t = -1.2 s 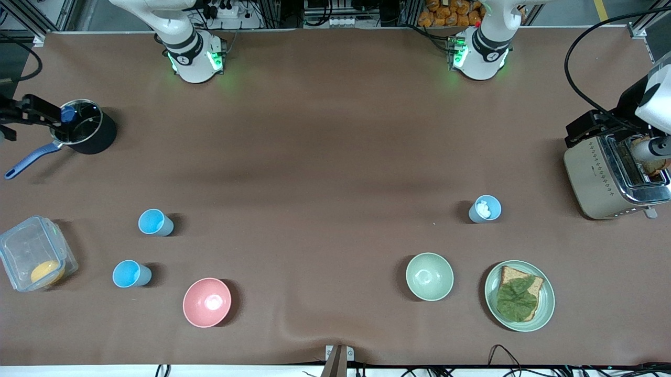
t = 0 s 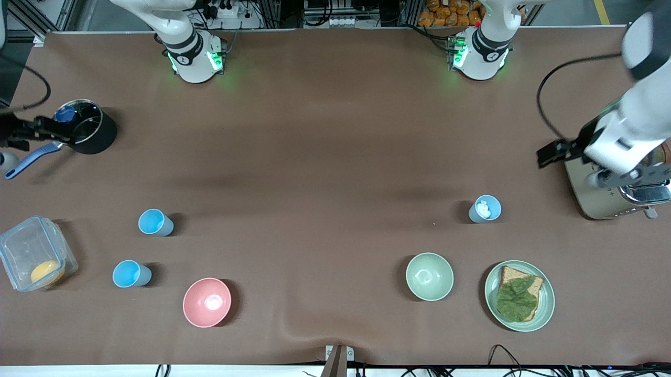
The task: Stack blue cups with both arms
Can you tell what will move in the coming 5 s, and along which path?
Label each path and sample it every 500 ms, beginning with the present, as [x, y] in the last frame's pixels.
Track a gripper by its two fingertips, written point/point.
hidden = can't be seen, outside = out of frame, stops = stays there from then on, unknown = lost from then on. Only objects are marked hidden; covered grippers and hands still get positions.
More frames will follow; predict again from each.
pale blue cup with white contents: [485, 208] [485, 208] [485, 208] [485, 208] [478, 208] [430, 199] [359, 172] [353, 173] [346, 173] [341, 174] [341, 174]
bright blue cup: [155, 222] [155, 222] [155, 222] [155, 222] [155, 222] [155, 222] [160, 220] [204, 201] [248, 182] [292, 165] [336, 166]
robot's left gripper: [540, 166]/[579, 161] [509, 194]/[542, 190] [496, 209]/[525, 205] [492, 209]/[510, 207] [495, 209]/[496, 209] [442, 199]/[443, 199] [367, 166]/[367, 166] [345, 168]/[348, 168] [341, 178]/[363, 174] [422, 197]/[456, 186] [503, 206]/[540, 197]
robot's right gripper: [31, 147]/[73, 142] [43, 171]/[78, 167] [78, 213]/[111, 207] [103, 229]/[133, 224] [116, 228]/[144, 225] [136, 225]/[153, 226] [146, 221]/[147, 221] [151, 211]/[152, 211] [213, 190]/[214, 190] [279, 166]/[280, 166] [330, 163]/[331, 163]

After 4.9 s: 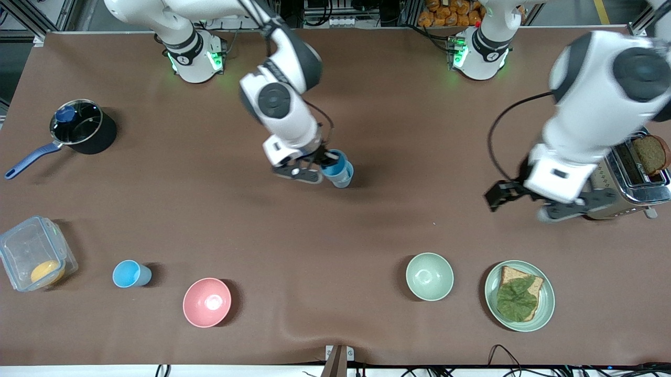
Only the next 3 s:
robot's left gripper: [495, 207]/[531, 197] [565, 178]/[609, 172] [577, 167]/[621, 161] [567, 162]/[609, 157] [560, 159]/[602, 154] [559, 155]/[602, 151] [561, 152]/[605, 148]
robot's right gripper: [324, 164]/[325, 165] [333, 165]/[333, 165] [328, 163]/[330, 163] [312, 165]/[330, 170] [217, 188]/[248, 191] [121, 197]/[154, 195] [88, 162]/[124, 158]

